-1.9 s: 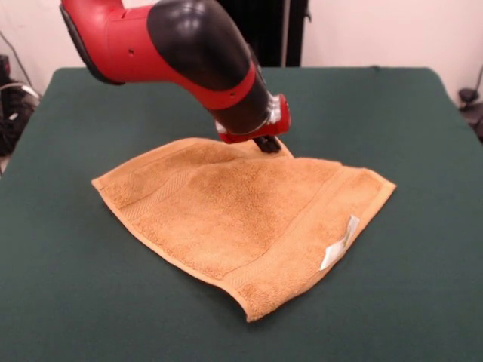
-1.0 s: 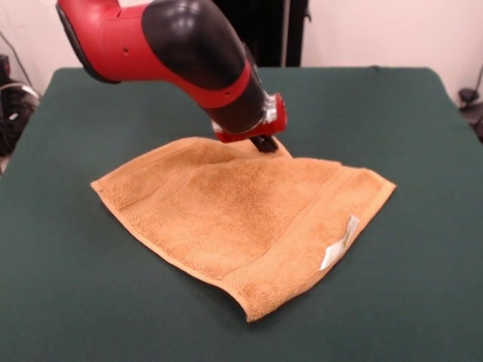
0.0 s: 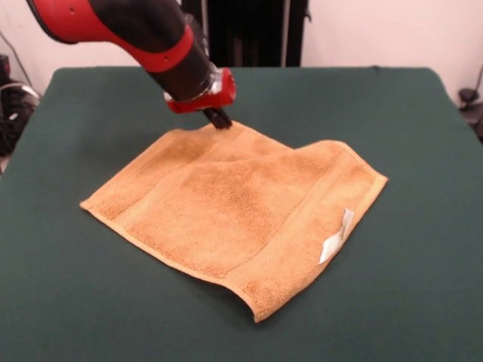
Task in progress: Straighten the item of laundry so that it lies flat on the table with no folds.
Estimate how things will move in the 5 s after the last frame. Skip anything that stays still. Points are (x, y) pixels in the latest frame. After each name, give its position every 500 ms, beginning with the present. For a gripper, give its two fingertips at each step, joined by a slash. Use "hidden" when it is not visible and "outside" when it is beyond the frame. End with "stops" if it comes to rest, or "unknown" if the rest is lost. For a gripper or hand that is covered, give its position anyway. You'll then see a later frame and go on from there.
gripper: (228, 126)/(228, 126) (232, 112)/(232, 112) (239, 106)/(239, 106) (244, 106)/(244, 106) (241, 98)/(241, 98) (237, 95)/(237, 95) (235, 102)/(235, 102) (245, 128)/(245, 128) (254, 142)/(254, 142) stops

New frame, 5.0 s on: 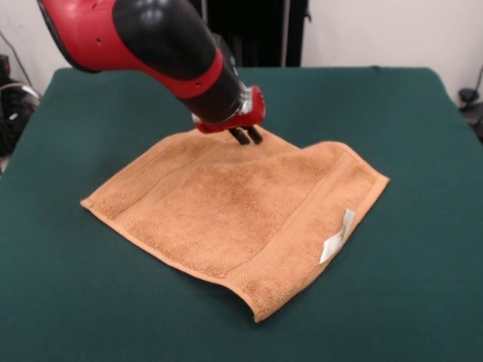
orange towel: (235, 208) (236, 204) (235, 197) stops
gripper: (256, 141)/(253, 142) (250, 132)/(245, 133) (246, 123)/(238, 125) (251, 121)/(238, 124) (260, 91)/(239, 96) (246, 90)/(223, 96) (230, 151)/(206, 155) (229, 153)/(207, 157) (233, 156)/(210, 159) (233, 154)/(210, 158) (218, 135)/(193, 139)

